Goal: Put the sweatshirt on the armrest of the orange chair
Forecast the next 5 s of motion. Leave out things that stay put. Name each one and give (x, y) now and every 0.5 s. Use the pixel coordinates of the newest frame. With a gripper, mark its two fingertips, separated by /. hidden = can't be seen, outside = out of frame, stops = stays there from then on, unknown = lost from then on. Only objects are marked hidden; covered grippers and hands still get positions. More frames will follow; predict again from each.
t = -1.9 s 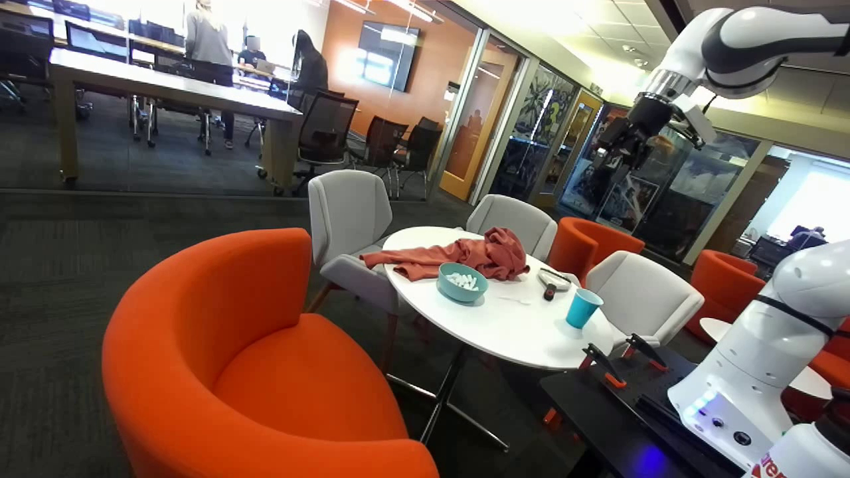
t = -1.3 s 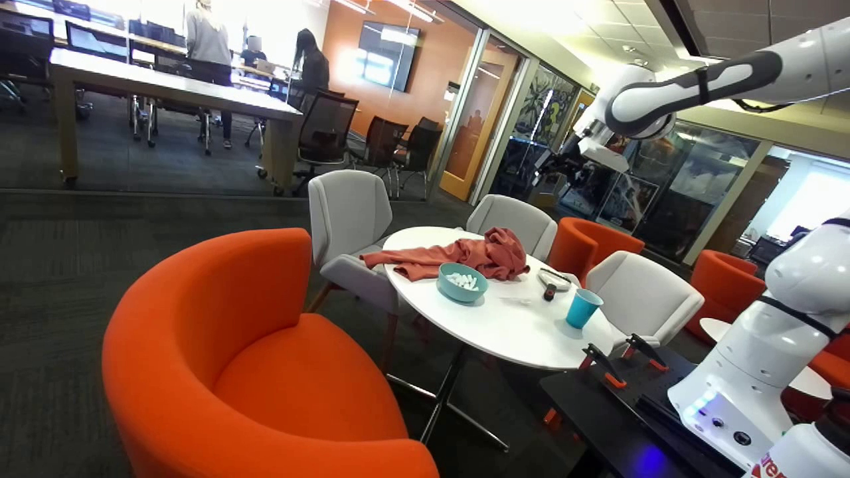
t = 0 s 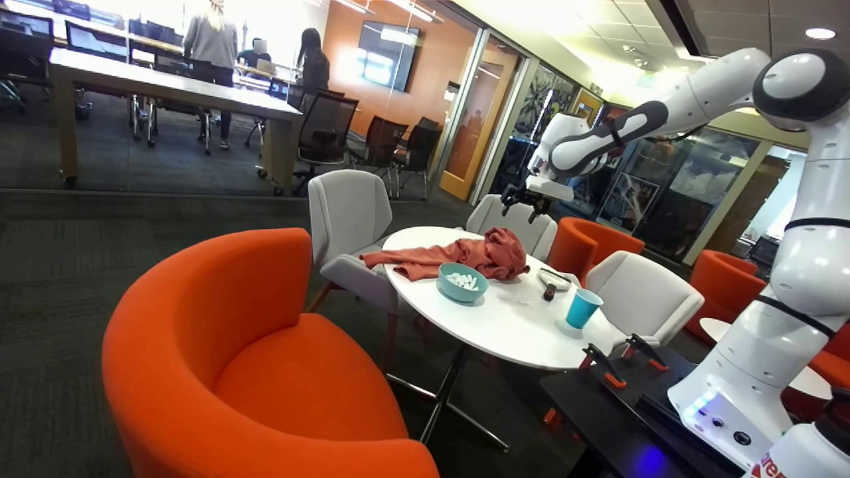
salmon red sweatshirt: (461, 258) (461, 258) (461, 258) (461, 258) (461, 258) (461, 257) (461, 257) (462, 257) (463, 253) (464, 242) (460, 231)
gripper: (528, 222)/(504, 215) (508, 240)/(485, 235) (494, 254)/(472, 250) (487, 253)/(465, 249) (486, 254)/(464, 250) (486, 252)/(465, 249) (480, 252)/(467, 251) (476, 253)/(474, 253) (475, 236)/(474, 235) (476, 193)/(474, 193) (484, 157)/(482, 156)

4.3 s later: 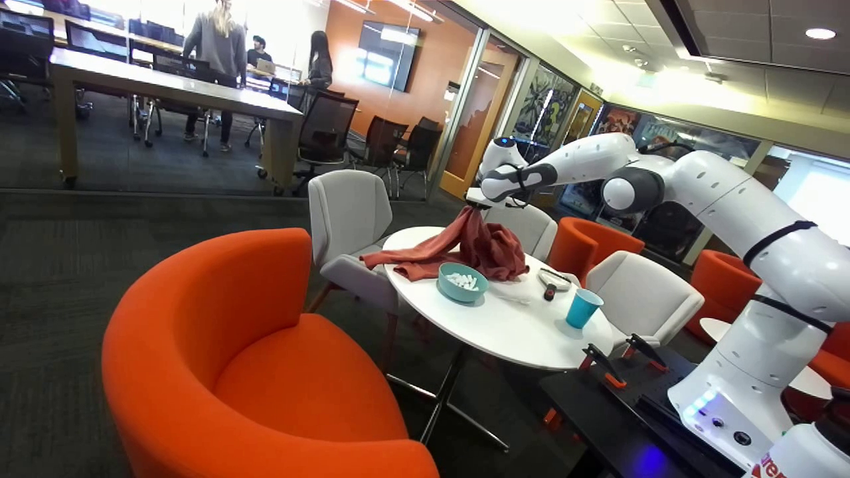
salmon red sweatshirt: (465, 248) (462, 236) (458, 227) (454, 218) (437, 197) (410, 171) (389, 165) (375, 167) (366, 176) (365, 201) (374, 244)
gripper: (475, 213)/(473, 213) (480, 171)/(478, 171) (482, 161)/(481, 160) (479, 155)/(477, 154) (470, 98)/(469, 97) (439, 70)/(437, 68) (414, 54)/(413, 52) (408, 59)/(407, 57) (395, 64)/(395, 61) (387, 55)/(388, 52) (436, 78)/(438, 73)

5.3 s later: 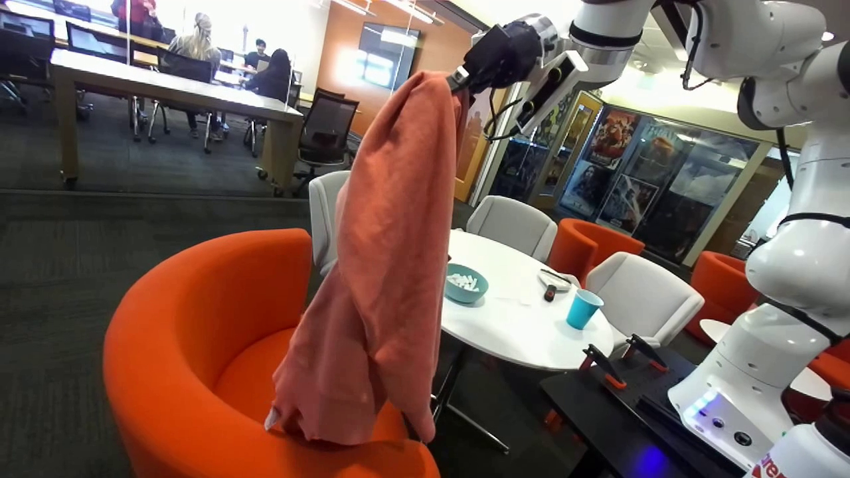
salmon red sweatshirt: (380, 272) (384, 290) (396, 339) (391, 376) (377, 401) (381, 429) (373, 461) stops
gripper: (439, 94)/(441, 90) (443, 116)/(446, 112) (464, 184)/(468, 181) (428, 260)/(431, 257) (419, 299)/(423, 296) (425, 342)/(429, 340) (444, 470)/(449, 473) (383, 468)/(394, 476) (353, 412)/(379, 426) (378, 318)/(400, 312) (426, 267)/(442, 256)

